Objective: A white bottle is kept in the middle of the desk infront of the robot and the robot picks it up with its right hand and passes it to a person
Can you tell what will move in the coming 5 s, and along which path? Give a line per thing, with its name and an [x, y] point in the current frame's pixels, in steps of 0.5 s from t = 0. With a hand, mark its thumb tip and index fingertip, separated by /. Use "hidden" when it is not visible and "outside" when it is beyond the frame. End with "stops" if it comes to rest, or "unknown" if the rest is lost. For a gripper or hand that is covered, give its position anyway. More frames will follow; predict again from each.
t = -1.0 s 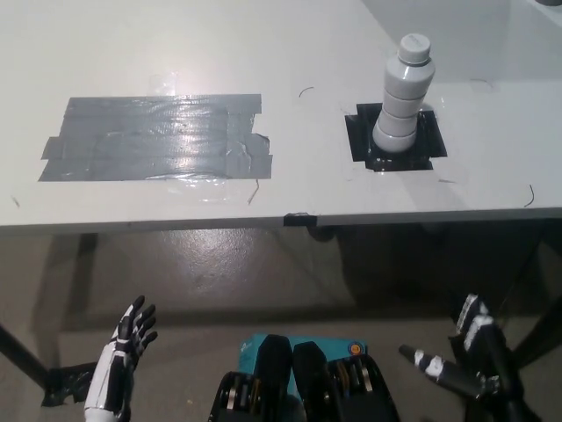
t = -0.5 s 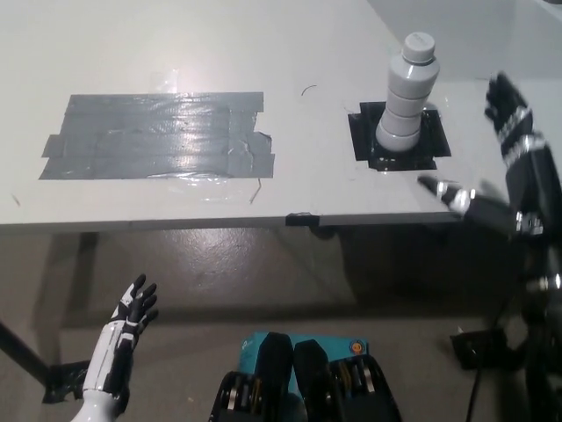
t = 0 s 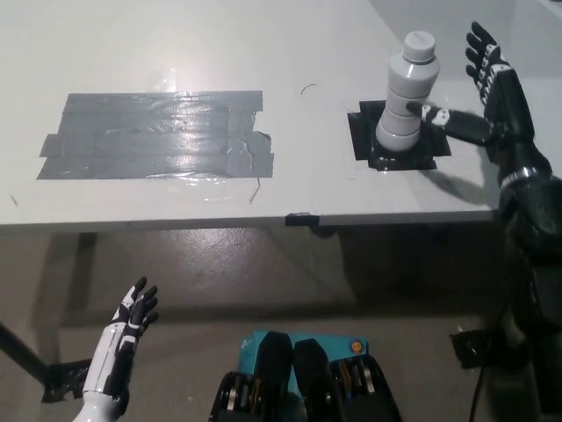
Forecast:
white bottle: [407, 92] [407, 92] [407, 92] [407, 92] [406, 95] [405, 99] [413, 53] [405, 14] [350, 7] [298, 21] [296, 43]
left robot hand: [141, 301]/[144, 278] [143, 301]/[148, 278] [146, 301]/[151, 277] [146, 303]/[154, 277] [148, 301]/[156, 275] [152, 294]/[160, 269] [159, 290]/[162, 264] [157, 286]/[164, 261] [161, 282]/[169, 256] [168, 280]/[173, 254] [186, 282]/[184, 255]
right robot hand: [407, 106]/[475, 24] [396, 77]/[459, 10] [382, 90]/[437, 33] [379, 115]/[421, 70] [384, 99]/[374, 93] [379, 88]/[378, 82] [383, 42]/[381, 34] [378, 7]/[385, 5] outside [256, 19]/[253, 9] [266, 49]/[264, 39]

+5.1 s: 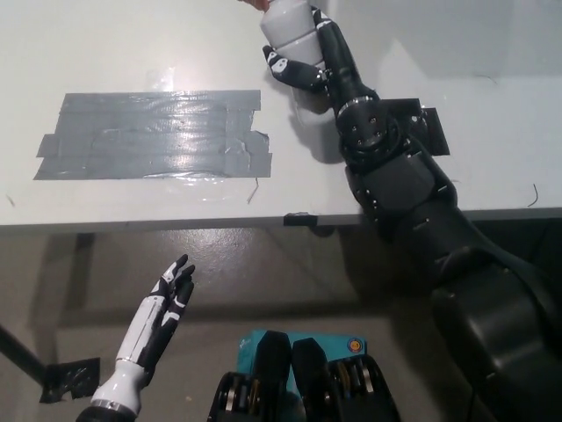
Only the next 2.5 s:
white bottle: [297, 47] [293, 51] [281, 19] hidden hidden hidden
left robot hand: [191, 282]/[186, 256] [197, 281]/[187, 252] [198, 280]/[189, 251] [198, 280]/[190, 253] [193, 273]/[188, 248] [187, 259]/[188, 238]
right robot hand: [268, 55]/[266, 47] [263, 65]/[283, 31] [271, 70]/[317, 6] [310, 81]/[365, 14] [369, 169]/[415, 77] [408, 239]/[452, 143]

